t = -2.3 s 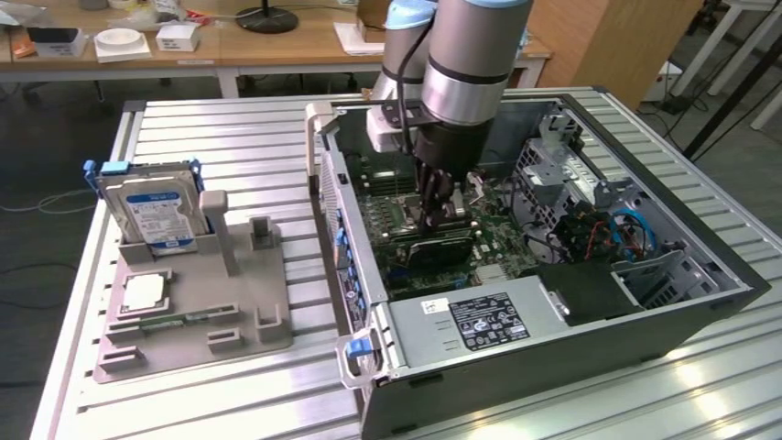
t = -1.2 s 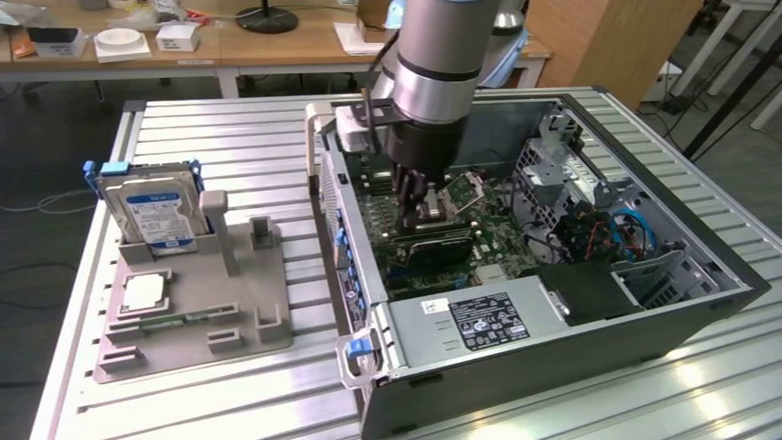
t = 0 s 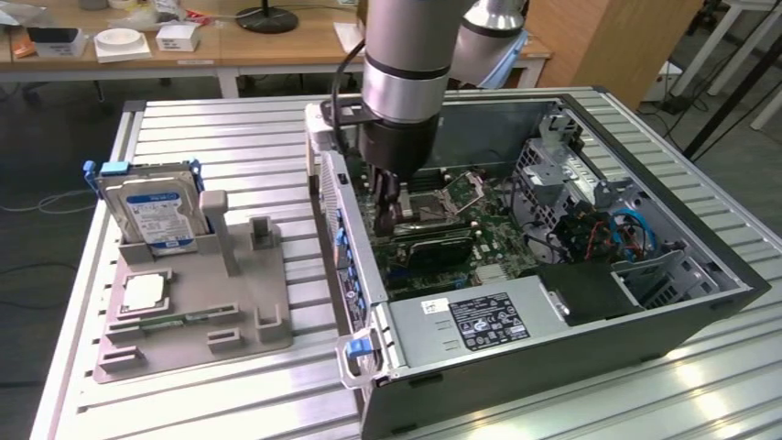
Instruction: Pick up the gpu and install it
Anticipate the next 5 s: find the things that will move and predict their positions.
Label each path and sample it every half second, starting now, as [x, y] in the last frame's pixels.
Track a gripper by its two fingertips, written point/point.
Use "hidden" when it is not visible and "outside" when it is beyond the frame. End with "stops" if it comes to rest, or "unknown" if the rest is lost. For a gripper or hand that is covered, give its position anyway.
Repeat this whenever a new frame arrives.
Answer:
gripper: [382, 232]/[382, 233] [375, 232]/[375, 232] [374, 229]/[375, 230] [372, 228]/[373, 228] [371, 226]/[372, 227] [369, 226]/[369, 226] [368, 226]/[368, 226] [367, 226]/[367, 226] [367, 227]/[367, 228] [371, 230]/[371, 231] [373, 230]/[373, 231]

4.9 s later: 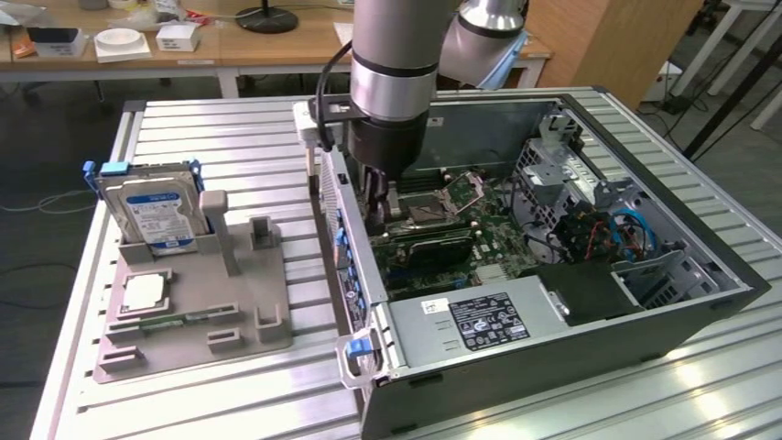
gripper: [373, 231]/[373, 231] [373, 227]/[373, 228] [372, 225]/[372, 225] [372, 222]/[373, 222] [370, 222]/[370, 222] [365, 222]/[365, 223] [366, 223]/[366, 224] [366, 224]/[366, 225] [371, 228]/[371, 228] [389, 229]/[389, 229] [404, 231]/[405, 231]

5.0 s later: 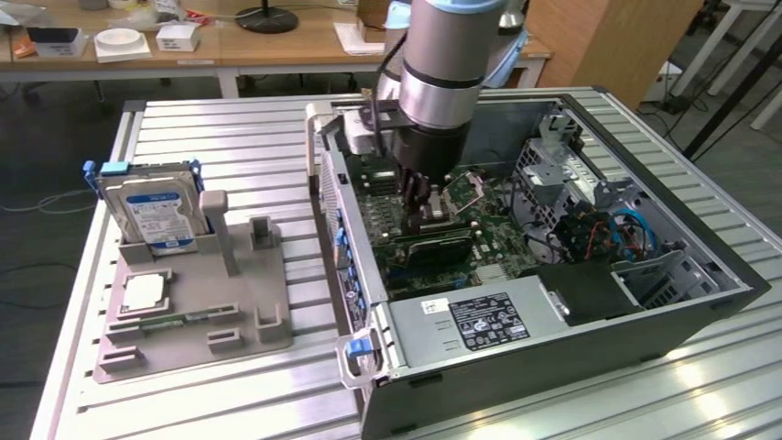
gripper: [404, 231]/[405, 231] [420, 232]/[420, 232] [428, 232]/[428, 233] [430, 234]/[430, 235] [432, 237]/[432, 237] [432, 238]/[433, 238] [432, 240]/[432, 240] [432, 241]/[432, 242] [432, 239]/[432, 240] [434, 233]/[434, 234] [435, 227]/[436, 227]

